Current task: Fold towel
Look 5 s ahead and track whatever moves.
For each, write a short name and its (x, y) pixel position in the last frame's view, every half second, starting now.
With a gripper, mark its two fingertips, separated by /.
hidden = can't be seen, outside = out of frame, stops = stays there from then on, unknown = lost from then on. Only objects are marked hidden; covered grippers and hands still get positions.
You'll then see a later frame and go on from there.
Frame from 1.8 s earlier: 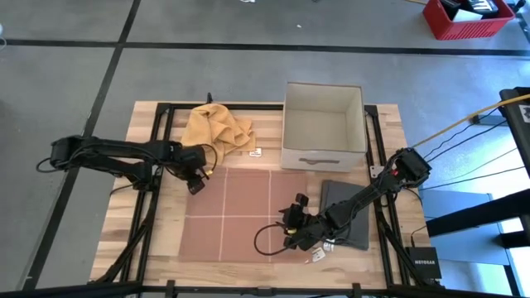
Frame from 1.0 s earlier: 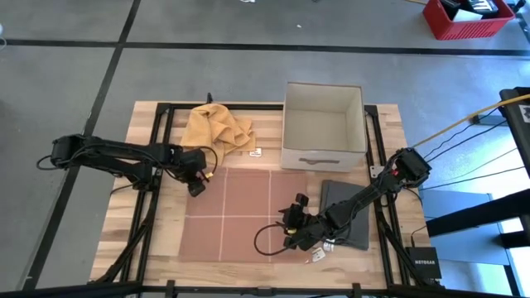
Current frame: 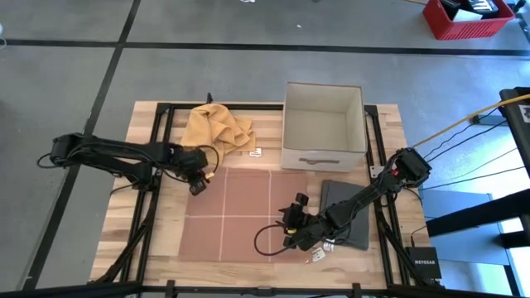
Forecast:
pink checked towel: (246, 215) (244, 209) (240, 205) (240, 205) (239, 205) (240, 205) (241, 206) (243, 209) (244, 211) (245, 212) (246, 215)
robot's left gripper: (202, 177)/(202, 178) (199, 160)/(200, 160) (199, 149)/(199, 150) (198, 149)/(202, 153) (188, 190)/(191, 197) (179, 192)/(183, 198) (191, 193)/(194, 200) (197, 186)/(198, 194) (198, 192)/(198, 199) (187, 195)/(189, 202) (197, 203)/(199, 210)
robot's right gripper: (276, 220)/(279, 210) (276, 220)/(279, 210) (276, 220)/(279, 210) (276, 221)/(279, 211) (276, 226)/(278, 216) (284, 227)/(285, 217) (280, 236)/(280, 225) (277, 232)/(277, 222) (283, 237)/(282, 227) (286, 239)/(285, 228) (279, 238)/(278, 228)

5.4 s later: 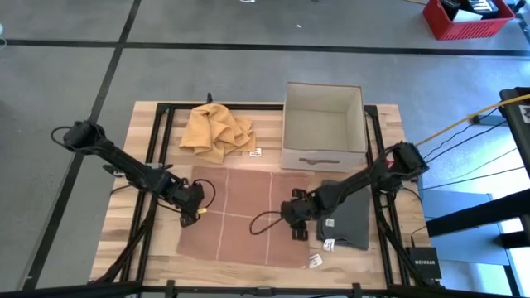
robot's left gripper: (190, 206)/(192, 213) (200, 208)/(201, 216) (197, 186)/(199, 193) (194, 188)/(197, 194) (203, 182)/(205, 189) (190, 180)/(194, 187) (211, 187)/(212, 196) (233, 214)/(230, 225) (215, 242)/(212, 260) (196, 258)/(197, 272) (191, 265)/(192, 280)
robot's right gripper: (291, 225)/(291, 216) (284, 220)/(284, 210) (292, 196)/(293, 187) (296, 193)/(299, 184) (290, 191)/(291, 182) (295, 189)/(297, 180) (283, 201)/(284, 191) (277, 246)/(275, 235) (294, 267)/(292, 249) (305, 263)/(304, 248) (305, 266)/(304, 252)

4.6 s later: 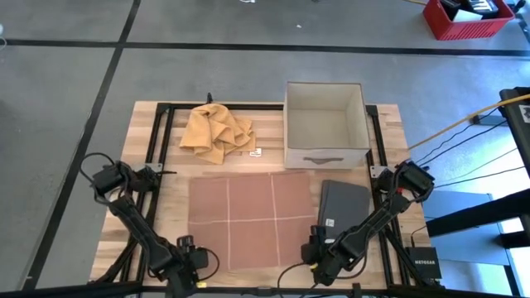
robot's left gripper: (193, 261)/(194, 275) (194, 269)/(195, 284) (194, 267)/(194, 282) (195, 242)/(196, 257) (194, 222)/(195, 234) (195, 223)/(195, 234) (194, 222)/(194, 233) (193, 219)/(194, 230) (191, 219)/(192, 230) (190, 218)/(191, 227) (189, 223)/(189, 223)
robot's right gripper: (306, 261)/(306, 248) (304, 272)/(302, 257) (305, 268)/(302, 254) (299, 242)/(298, 228) (302, 222)/(301, 211) (298, 222)/(297, 210) (298, 224)/(297, 212) (299, 222)/(299, 211) (297, 222)/(297, 211) (297, 222)/(297, 210) (299, 217)/(299, 214)

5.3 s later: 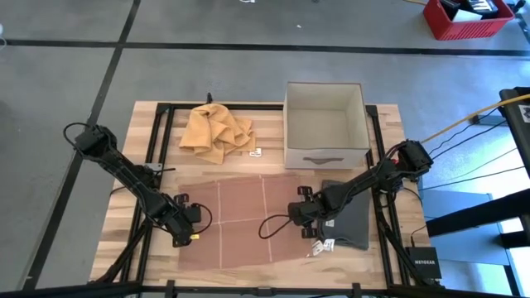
pink checked towel: (243, 221) (244, 210) (244, 194) (244, 192) (246, 251) (246, 223) (245, 219) stops
robot's left gripper: (190, 222)/(190, 222) (192, 207)/(192, 207) (187, 187)/(187, 187) (189, 190)/(189, 190) (187, 252)/(187, 252) (188, 200)/(188, 200) (185, 202)/(185, 203) (188, 211)/(188, 220) (201, 223)/(201, 231) (185, 213)/(187, 221) (202, 224)/(202, 233)
robot's right gripper: (299, 214)/(299, 214) (297, 202)/(297, 202) (303, 182)/(303, 182) (304, 185)/(304, 185) (306, 248)/(306, 248) (306, 205)/(306, 205) (305, 204)/(305, 202) (305, 216)/(306, 206) (281, 240)/(281, 228) (286, 238)/(286, 227) (275, 238)/(276, 227)

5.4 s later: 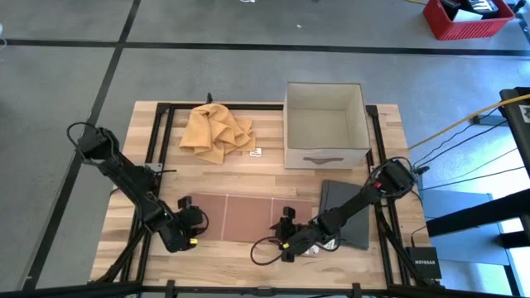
pink checked towel: (248, 219) (247, 219) (247, 219) (247, 219) (246, 219) (244, 219) (239, 219) stops
robot's left gripper: (203, 221)/(203, 229) (201, 220)/(202, 228) (216, 203)/(217, 211) (219, 202)/(220, 210) (218, 208)/(220, 216) (220, 210)/(222, 218) (235, 212)/(236, 221) (249, 213)/(248, 221) (257, 216)/(256, 224) (261, 214)/(260, 222) (261, 214)/(260, 222)
robot's right gripper: (269, 240)/(270, 228) (271, 240)/(271, 229) (283, 225)/(285, 212) (304, 226)/(312, 215) (303, 228)/(312, 218) (292, 225)/(301, 217) (286, 222)/(293, 216) (287, 220)/(292, 215) (286, 219)/(291, 214) (285, 219)/(290, 215) (280, 219)/(281, 218)

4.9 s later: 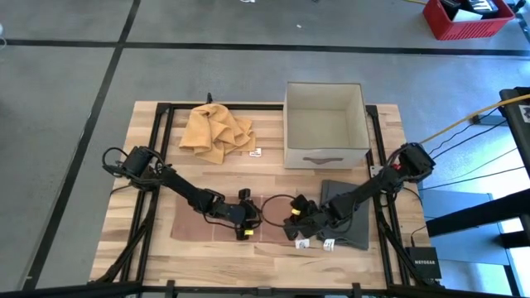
robot's left gripper: (261, 214)/(260, 222) (261, 214)/(261, 222) (234, 209)/(234, 217) (249, 213)/(249, 221) (243, 211)/(242, 220) (228, 210)/(229, 218) (233, 212)/(234, 220) (231, 213)/(231, 221) (214, 215)/(215, 223) (218, 216)/(219, 224) (219, 216)/(219, 224)
robot's right gripper: (284, 220)/(285, 219) (265, 207)/(266, 206) (268, 205)/(269, 204) (260, 205)/(260, 204) (257, 212)/(257, 211) (251, 210)/(252, 210) (242, 212)/(243, 211) (238, 213)/(239, 212) (236, 213)/(236, 212) (222, 212)/(222, 211) (221, 213)/(222, 212)

